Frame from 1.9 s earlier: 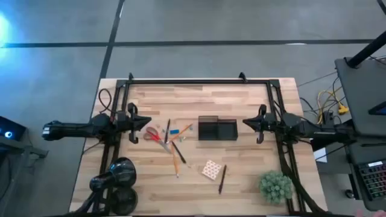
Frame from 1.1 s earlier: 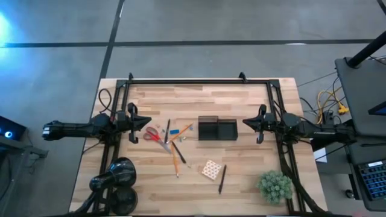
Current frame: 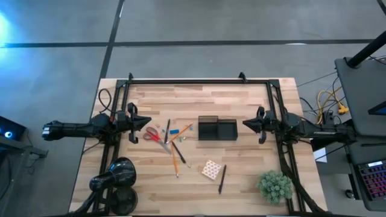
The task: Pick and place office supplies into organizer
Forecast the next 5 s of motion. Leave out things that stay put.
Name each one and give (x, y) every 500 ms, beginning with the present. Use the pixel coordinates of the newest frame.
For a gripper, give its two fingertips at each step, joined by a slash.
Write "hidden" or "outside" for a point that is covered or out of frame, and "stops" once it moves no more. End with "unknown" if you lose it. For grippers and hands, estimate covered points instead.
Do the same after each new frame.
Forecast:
robot's left gripper: (154, 120)/(154, 120) (154, 120)/(154, 120) (121, 95)/(121, 95) (150, 98)/(150, 98) (156, 109)/(157, 110) (157, 125)/(156, 128) (153, 124)/(155, 126) (146, 132)/(148, 131) (148, 133)/(151, 131) (151, 134)/(153, 133) (154, 133)/(157, 133)
robot's right gripper: (242, 123)/(242, 123) (249, 114)/(249, 114) (261, 90)/(261, 90) (247, 80)/(247, 80) (240, 90)/(244, 89) (232, 95)/(238, 92) (234, 100)/(240, 97) stops

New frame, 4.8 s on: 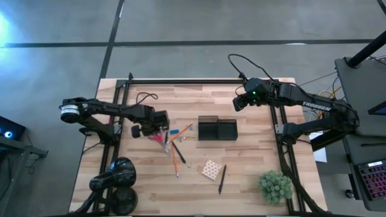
red-handled scissors: (157, 138) (157, 138) (157, 138) (158, 138) (158, 139) (162, 132) (173, 115) (189, 105) (208, 106) (209, 110) (212, 114)
robot's left gripper: (154, 133)/(157, 133) (153, 129)/(156, 127) (149, 135)/(156, 131) (153, 134)/(158, 131) (153, 133)/(157, 131) (154, 131)/(156, 130) (160, 115)/(162, 114) (190, 85)/(191, 87) (214, 104)/(215, 106) (212, 102)/(214, 104) (207, 107)/(210, 110)
robot's right gripper: (235, 99)/(240, 96) (235, 100)/(240, 96) (235, 99)/(241, 96) (235, 99)/(241, 95) (236, 100)/(242, 96) (236, 100)/(242, 96) (244, 86)/(250, 83) (251, 78)/(257, 76) (246, 81)/(252, 78) stops

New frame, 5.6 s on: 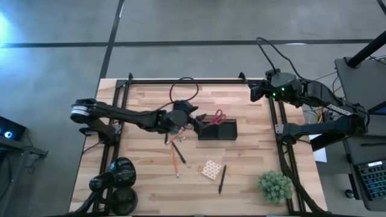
black pen: (223, 179) (223, 179) (223, 179) (223, 179) hidden hidden hidden hidden hidden hidden (211, 133)
robot's left gripper: (197, 107)/(204, 113) (176, 119)/(180, 123) (164, 121)/(167, 126) (161, 121)/(163, 125) (161, 121)/(163, 125) (161, 121)/(163, 126) (162, 121)/(164, 126) (162, 121)/(164, 126) (164, 120)/(166, 125) (163, 119)/(166, 124) (152, 121)/(155, 125)
robot's right gripper: (248, 86)/(254, 84) (242, 130)/(247, 129) (229, 166)/(236, 167) (221, 175)/(228, 175) (223, 183)/(231, 184) (220, 181)/(228, 181) (224, 180)/(228, 180) (228, 179)/(228, 179) (223, 169)/(223, 169) (213, 153)/(213, 153) (205, 132)/(206, 132)

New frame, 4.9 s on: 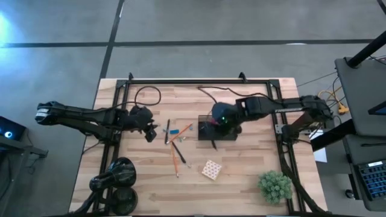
black pen: (210, 136) (212, 121) (214, 106) (215, 91) (218, 99) (220, 107) (221, 113) (216, 113) (210, 118) hidden hidden
robot's left gripper: (154, 121)/(157, 125) (151, 121)/(154, 125) (151, 121)/(154, 125) (149, 122)/(153, 125) (146, 122)/(150, 125) (148, 122)/(152, 126) (151, 122)/(154, 125) (151, 122)/(155, 126) (151, 122)/(155, 126) (151, 122)/(155, 126) (153, 127)/(156, 131)
robot's right gripper: (210, 137)/(211, 136) (208, 115)/(208, 115) (221, 97)/(221, 96) (218, 90)/(217, 89) (218, 110)/(217, 109) (226, 111)/(226, 110) (224, 111)/(224, 110) (217, 113)/(216, 113) (217, 116)/(215, 113) (218, 132)/(220, 129) (222, 164)/(225, 161)

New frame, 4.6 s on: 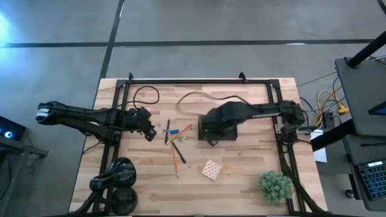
patterned sticky note pad: (211, 170) (211, 170) (211, 170) (211, 170) (211, 170) (211, 170) (210, 172) (207, 175) stops
robot's left gripper: (151, 122)/(155, 126) (155, 131)/(158, 135) (171, 146)/(172, 151) (185, 170)/(186, 172) (200, 173)/(200, 173) (202, 180)/(202, 181) (203, 176)/(203, 176) (200, 177)/(200, 177) (198, 178)/(198, 179) (198, 180)/(198, 180) (195, 180)/(195, 181)
robot's right gripper: (221, 134)/(224, 132) (221, 166)/(224, 163) (221, 167)/(222, 166) (226, 160)/(226, 160) (225, 157)/(225, 157) (220, 159)/(220, 159) (215, 166)/(215, 166) (215, 164)/(215, 164) (215, 167)/(215, 167) (210, 169)/(210, 169) (204, 166)/(204, 166)

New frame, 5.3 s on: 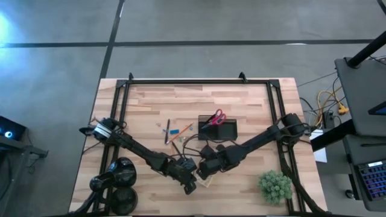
robot's left gripper: (194, 180)/(194, 181) (192, 181)/(192, 182) (191, 181)/(191, 182) (192, 178)/(192, 178) (192, 176)/(192, 176) (190, 179)/(190, 179) (184, 176)/(185, 177) (187, 179)/(187, 179) (187, 178)/(187, 178) (190, 175)/(191, 175) (190, 173)/(190, 173)
robot's right gripper: (204, 163)/(206, 161) (205, 168)/(207, 166) (196, 176)/(198, 174) (212, 161)/(213, 159) (199, 172)/(201, 170) (201, 177)/(203, 175) (203, 177)/(204, 175) (202, 175)/(204, 173) (204, 174)/(205, 173) (208, 176)/(209, 174) (209, 176)/(210, 175)

